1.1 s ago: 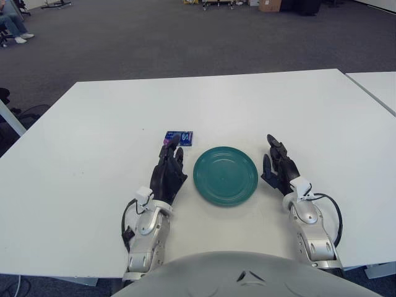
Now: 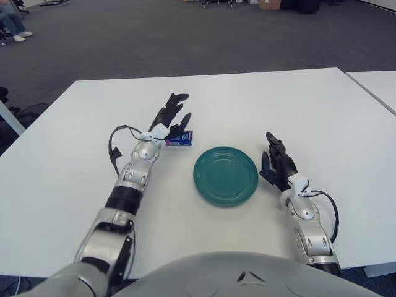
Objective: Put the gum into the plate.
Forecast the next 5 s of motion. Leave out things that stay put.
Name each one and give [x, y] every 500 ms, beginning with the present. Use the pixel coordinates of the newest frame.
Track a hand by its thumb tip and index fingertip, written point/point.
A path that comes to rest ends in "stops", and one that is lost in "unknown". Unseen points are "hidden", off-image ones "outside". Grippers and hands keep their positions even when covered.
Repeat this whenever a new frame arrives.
blue and pink gum pack: [178, 138] [178, 138] [178, 138] [178, 138] [177, 137] [174, 137] [171, 136] [168, 132] [172, 126] [187, 131] [202, 137]
left robot hand: [190, 113]/[189, 95] [193, 135]/[194, 113] [195, 152]/[198, 127] [194, 154]/[199, 129] [188, 141]/[193, 134] [181, 140]/[187, 136] [176, 141]/[183, 137] [172, 137]/[180, 133] [176, 131]/[184, 126] [191, 138]/[200, 133] [206, 145]/[216, 139]
right robot hand: [264, 151]/[267, 132] [265, 151]/[267, 132] [265, 151]/[268, 132] [267, 151]/[269, 132] [271, 149]/[272, 131] [275, 147]/[276, 131] [276, 146]/[277, 130] [277, 145]/[278, 130] [276, 145]/[276, 130] stops

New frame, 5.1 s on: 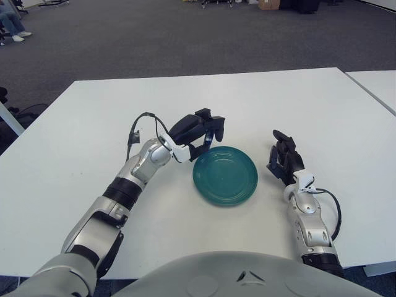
blue and pink gum pack: [205, 138] [220, 155] [221, 165] [215, 167] [209, 168] [203, 169] [201, 171] [203, 172] [210, 173] [218, 175] [218, 175]
left robot hand: [209, 147]/[219, 140] [222, 163]/[233, 157] [222, 172]/[234, 166] [220, 182]/[231, 161] [219, 182]/[234, 150] [219, 182]/[237, 138] [220, 166]/[233, 122] [213, 152]/[215, 116] [198, 150]/[194, 124] [181, 154]/[177, 138] [171, 154]/[168, 145]
right robot hand: [273, 145]/[273, 130] [272, 146]/[272, 131] [272, 145]/[271, 130] [262, 144]/[264, 129] [261, 144]/[263, 129] [260, 144]/[262, 129] [259, 144]/[262, 129] [261, 145]/[263, 129] [264, 148]/[266, 131] [265, 152]/[268, 135] [267, 154]/[269, 137]

